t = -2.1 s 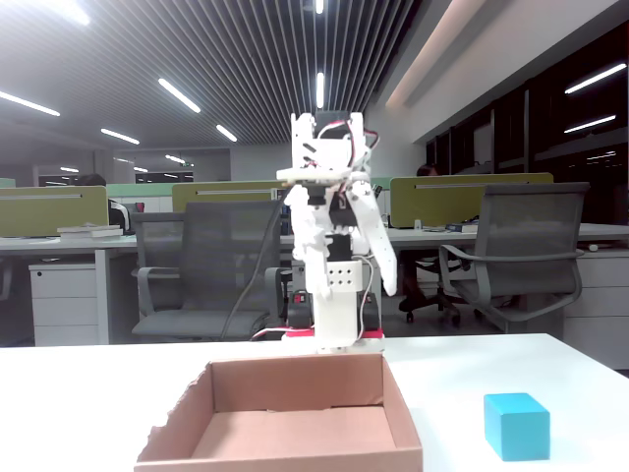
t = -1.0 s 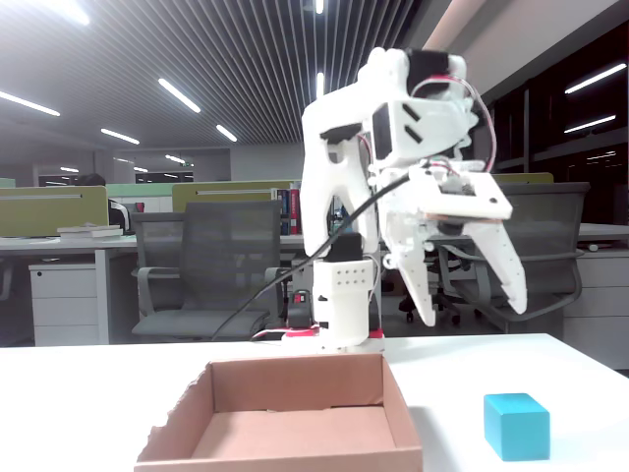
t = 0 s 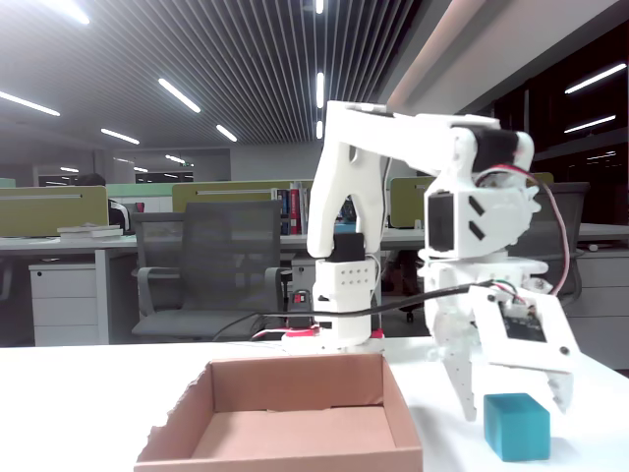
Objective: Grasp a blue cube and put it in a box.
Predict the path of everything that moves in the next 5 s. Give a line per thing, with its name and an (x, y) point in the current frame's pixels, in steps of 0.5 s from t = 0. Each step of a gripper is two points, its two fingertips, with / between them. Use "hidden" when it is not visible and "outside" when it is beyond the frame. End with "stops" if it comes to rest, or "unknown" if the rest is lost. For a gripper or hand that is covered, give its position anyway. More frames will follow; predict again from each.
blue cube: (516, 427) (516, 427) (514, 427) (513, 416) (480, 361) (396, 322) (313, 369) (300, 403) (304, 420) stops
gripper: (487, 436)/(538, 449) (497, 443)/(525, 450) (499, 441)/(514, 445) (500, 441)/(506, 442) (488, 360)/(495, 360) (342, 304)/(345, 303) (286, 366)/(288, 367) (288, 406)/(290, 407) (294, 427)/(296, 429) (295, 430)/(307, 442) (287, 404)/(300, 415)

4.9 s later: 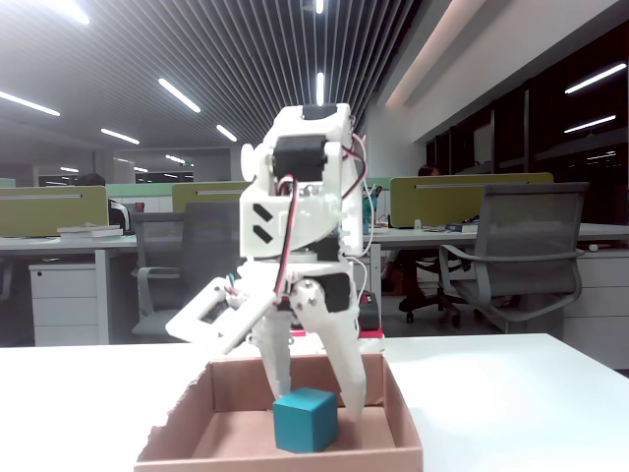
gripper: (296, 421)/(309, 435) (256, 332)/(268, 332) (310, 310)/(319, 308) (332, 341)/(340, 339) (336, 373)/(343, 373) (336, 374)/(343, 374) (336, 375)/(350, 375) stops

